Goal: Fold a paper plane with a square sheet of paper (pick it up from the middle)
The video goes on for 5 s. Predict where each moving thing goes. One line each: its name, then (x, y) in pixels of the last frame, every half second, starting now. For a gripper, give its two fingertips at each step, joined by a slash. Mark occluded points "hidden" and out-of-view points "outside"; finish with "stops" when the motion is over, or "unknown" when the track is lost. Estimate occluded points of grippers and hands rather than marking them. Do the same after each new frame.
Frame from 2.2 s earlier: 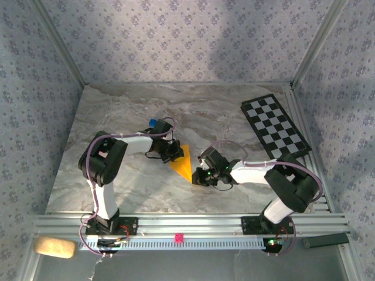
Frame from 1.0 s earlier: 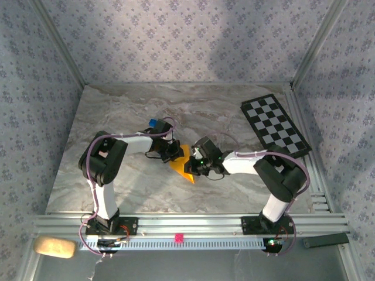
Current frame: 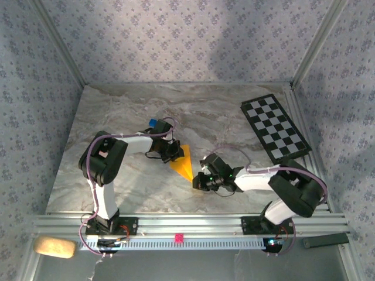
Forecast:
robot's left gripper: (183, 158)/(183, 158) (183, 158)/(183, 158) (183, 158)/(183, 158) (183, 157)/(183, 157) (183, 151)/(183, 151) (184, 163)/(184, 163) (181, 160)/(181, 160) (178, 152)/(178, 152) (174, 143)/(174, 143) (174, 138)/(175, 137) (181, 156)/(181, 156)
robot's right gripper: (193, 186)/(193, 186) (191, 166)/(191, 166) (186, 166)/(186, 167) (187, 169)/(187, 169) (187, 169)/(188, 169) (188, 169)/(188, 169) (188, 169)/(188, 169) (188, 169)/(188, 169) (189, 170)/(189, 170) stops

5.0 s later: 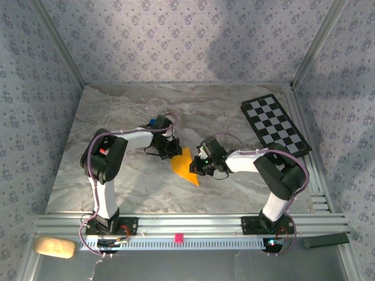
robot's right gripper: (190, 171)/(190, 171) (189, 158)/(189, 158) (183, 165)/(183, 165) (182, 166)/(182, 166) (182, 168)/(182, 168) (182, 168)/(182, 168) (188, 175)/(188, 175) (196, 184)/(197, 184) (198, 177)/(198, 177) (188, 169)/(189, 170) (188, 172)/(188, 172)

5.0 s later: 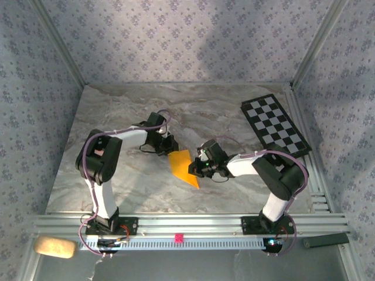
robot's left gripper: (177, 152)/(179, 151) (175, 154)/(175, 154) (170, 146)/(171, 145) (185, 160)/(185, 160) (183, 162)/(183, 162) stops
robot's right gripper: (188, 172)/(188, 172) (189, 173)/(189, 173) (189, 173)/(189, 173) (188, 173)/(188, 173) (189, 171)/(190, 171) (198, 178)/(200, 179) (198, 184)/(202, 186) (197, 185)/(201, 187) (194, 184)/(197, 186) (193, 182)/(195, 183) (194, 182)/(194, 182)

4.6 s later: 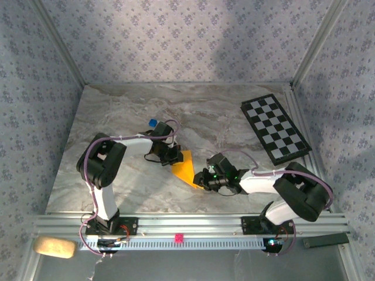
orange folded paper: (183, 167) (183, 165) (206, 141) (205, 148) (204, 154) (196, 158) (192, 160) (190, 161) (189, 162) (191, 164) (192, 165)
robot's left gripper: (183, 162)/(183, 162) (181, 160)/(185, 158) (174, 140)/(182, 138) (160, 140)/(169, 138) (145, 140)/(154, 136) (149, 145)/(157, 141) (163, 149)/(168, 145) (170, 149)/(173, 147) (180, 152)/(180, 151) (185, 157)/(186, 156) (185, 157)/(185, 157)
robot's right gripper: (193, 182)/(195, 183) (194, 181)/(194, 181) (211, 160)/(211, 160) (229, 159)/(230, 159) (207, 171)/(208, 170) (192, 171)/(198, 169) (196, 161)/(197, 161) (188, 166)/(189, 166) (185, 168)/(185, 168) (187, 169)/(188, 170) (200, 158)/(204, 162)

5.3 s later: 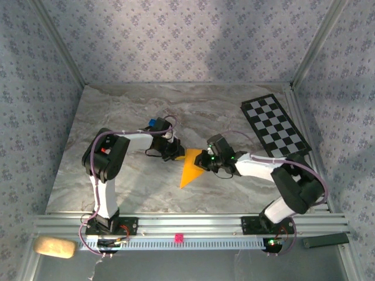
robot's left gripper: (185, 157)/(185, 157) (188, 150)/(189, 150) (187, 158)/(187, 158) stops
robot's right gripper: (195, 163)/(196, 163) (191, 169)/(191, 169) (190, 167)/(193, 168) (200, 160)/(204, 163) (201, 162)/(205, 165) (200, 159)/(204, 162) (200, 158)/(205, 161) (197, 157)/(201, 159) (201, 162)/(205, 165) (199, 165)/(203, 168) (200, 165)/(204, 168)

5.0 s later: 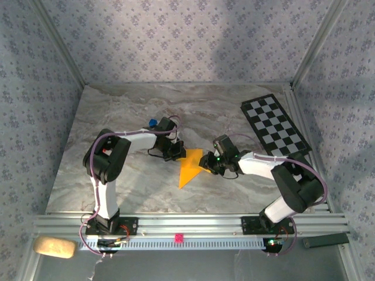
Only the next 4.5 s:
robot's left gripper: (185, 159)/(185, 159) (185, 159)/(185, 159) (185, 159)/(185, 159) (185, 159)/(185, 159) (185, 159)/(185, 159) (185, 159)/(185, 159) (179, 158)/(185, 156) (182, 167)/(189, 169) (187, 173)/(193, 178) (184, 171)/(189, 176)
robot's right gripper: (200, 165)/(204, 168) (197, 167)/(201, 169) (199, 167)/(203, 170) (196, 165)/(200, 168) (196, 161)/(200, 164) (196, 158)/(198, 160) (197, 159)/(197, 159) (201, 157)/(201, 157) stops

